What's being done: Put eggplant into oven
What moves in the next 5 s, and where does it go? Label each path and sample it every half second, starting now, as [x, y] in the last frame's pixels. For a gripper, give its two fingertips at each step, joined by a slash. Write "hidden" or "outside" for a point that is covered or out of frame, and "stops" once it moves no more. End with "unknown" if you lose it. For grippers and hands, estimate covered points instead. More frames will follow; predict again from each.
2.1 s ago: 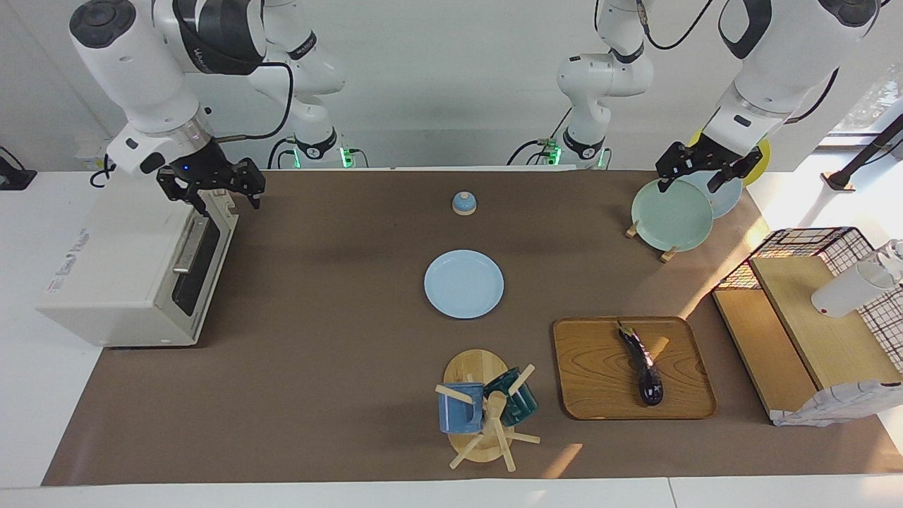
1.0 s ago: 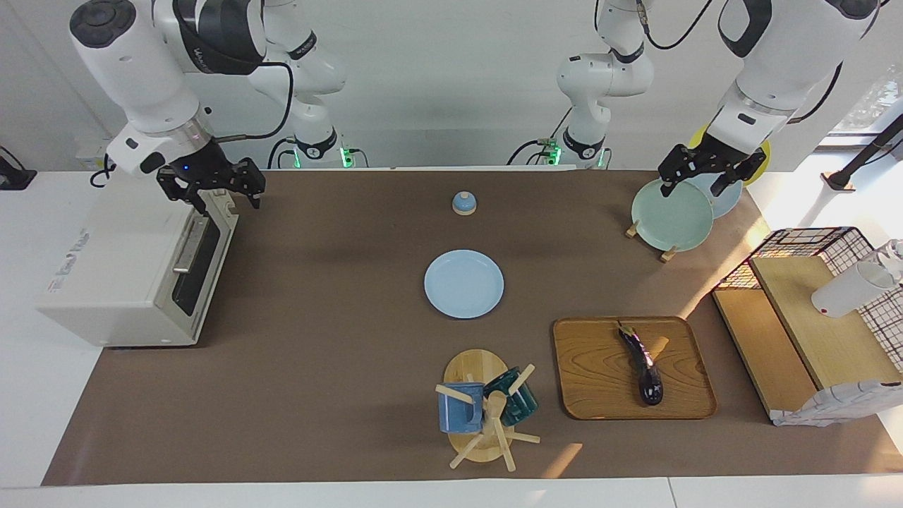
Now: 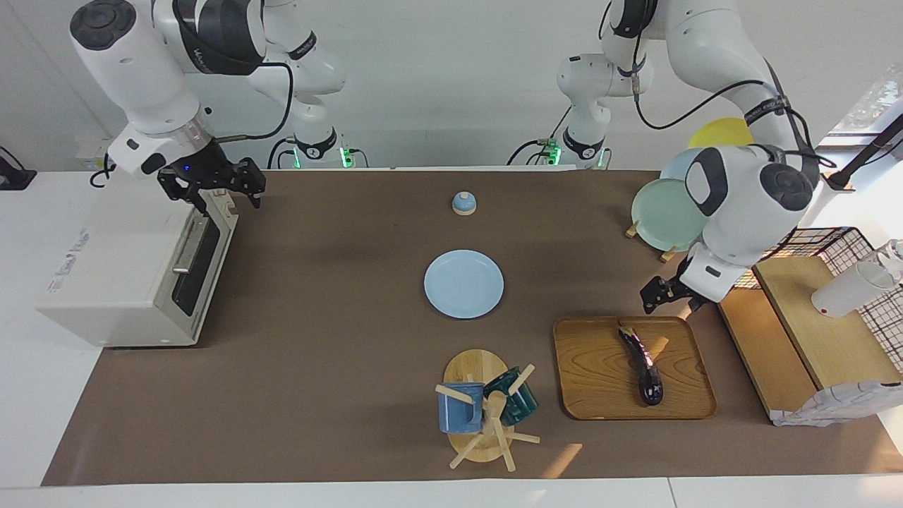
dark purple eggplant: [643, 367] [643, 367] [643, 367] [644, 365] [646, 362] [567, 296] [484, 263] [457, 262] [463, 269] [472, 273] [478, 273]
oven door with glass window: [199, 270] [199, 270] [199, 270] [199, 270] [199, 270] [215, 272] [235, 279] [243, 285] stops
robot's left gripper: [648, 320]/[689, 316] [640, 363]/[680, 361] [630, 364]/[665, 364] [643, 366]/[656, 366] [638, 345]/[652, 346] [559, 292]/[573, 291] [470, 262]/[483, 262] [449, 261]/[461, 262] [458, 270]/[469, 270] [459, 272]/[481, 273] [475, 267]/[511, 268]
robot's right gripper: [208, 210]/[254, 206] [219, 212]/[226, 212] [201, 225]/[202, 225] [193, 231]/[193, 231] [193, 235]/[193, 235] [247, 252]/[248, 252] [281, 279]/[282, 279] [285, 291]/[286, 291] [307, 278]/[312, 278] [346, 267]/[376, 263] [380, 260]/[421, 256]

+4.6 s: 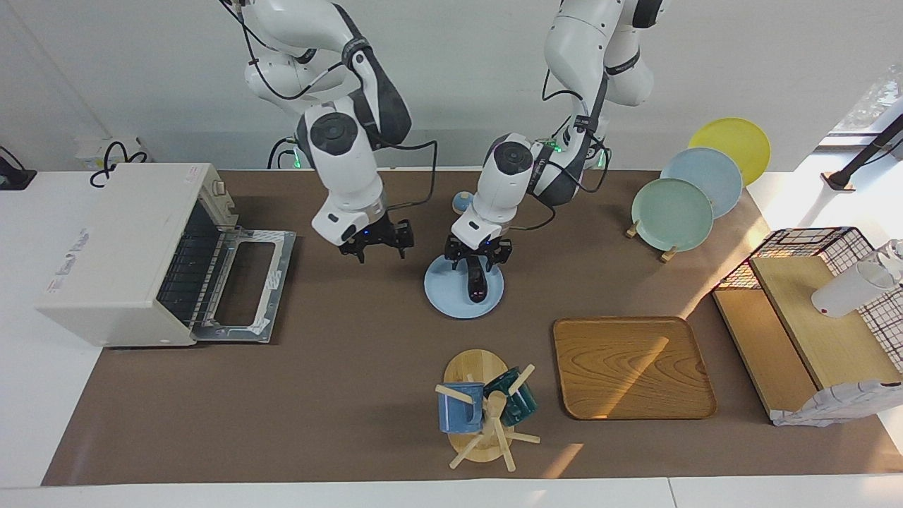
dark purple eggplant: [474, 274] [480, 272] [480, 272] [476, 274] [477, 273] [478, 272] [478, 272] [482, 267] [447, 259] [382, 253] [299, 254]
light blue plate: [464, 284] [464, 284] [464, 284] [464, 284] [464, 284] [464, 284] [464, 284] [465, 277] [432, 265] [362, 255] [282, 250]
robot's left gripper: [456, 271]/[485, 272] [493, 268]/[531, 267] [604, 270]/[647, 270] [637, 241]/[682, 241] [642, 212]/[688, 212] [643, 208]/[689, 207] stops
robot's right gripper: [368, 260]/[405, 256] [379, 263]/[420, 259] [453, 262]/[493, 262] [495, 263]/[533, 260] [496, 268]/[521, 265] [494, 270]/[514, 268] [491, 273]/[509, 271] [493, 270]/[495, 270] [465, 260]/[466, 260] [409, 253]/[410, 253] [312, 245]/[313, 245]

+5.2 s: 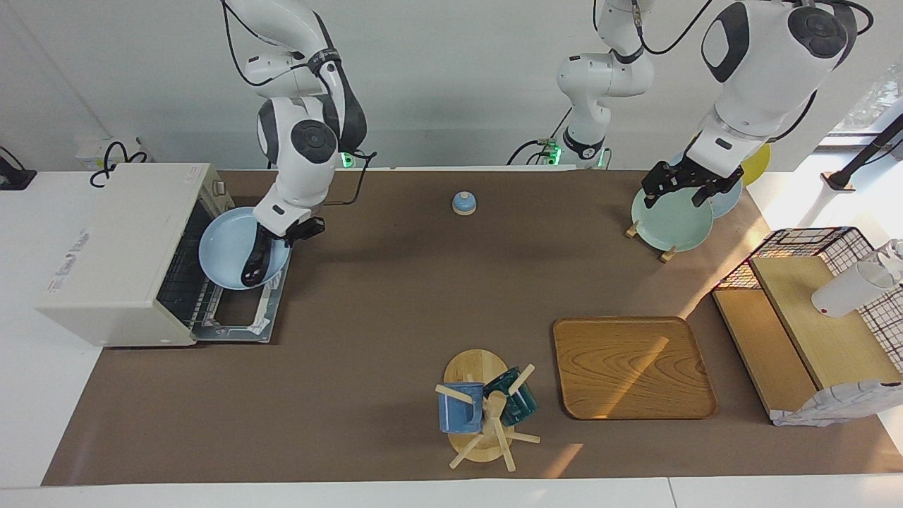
dark purple eggplant: [258, 255] [215, 265] [209, 267] [213, 265] [213, 265] [213, 265] [213, 265] [213, 265] [213, 265] [209, 264] [202, 263]
light blue plate: [244, 248] [203, 262] [196, 264] [200, 264] [200, 264] [200, 264] [200, 264] [200, 264] [200, 264] [198, 262] [191, 261]
robot's right gripper: [287, 245]/[288, 245] [244, 251]/[245, 251] [232, 256]/[234, 256] [237, 253]/[251, 251] [278, 266]/[286, 264] [304, 291]/[304, 291] [298, 286]/[298, 286] [297, 280]/[297, 280] [289, 279]/[289, 279] [284, 272]/[285, 272] [267, 257]/[267, 257]

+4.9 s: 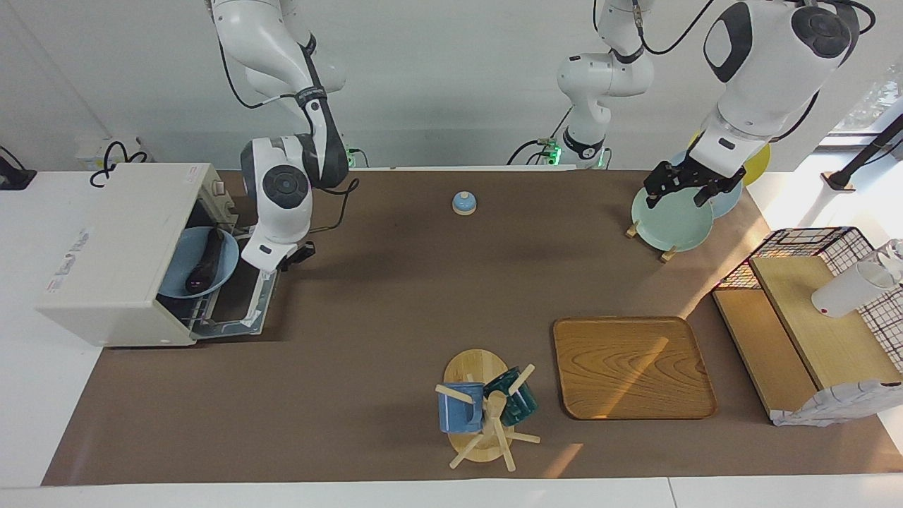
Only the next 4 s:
dark purple eggplant: [206, 262] [188, 266] hidden hidden hidden hidden hidden hidden hidden
light blue plate: [195, 261] [178, 262] stops
oven door with glass window: [238, 281] [210, 272] [199, 270] stops
robot's right gripper: [273, 261]/[273, 261] [232, 241]/[232, 241] [195, 232]/[195, 232] [177, 207]/[194, 205] [165, 198]/[219, 190] [190, 199]/[242, 192] [192, 205]/[245, 202] [204, 198]/[256, 195] [197, 197]/[250, 195]

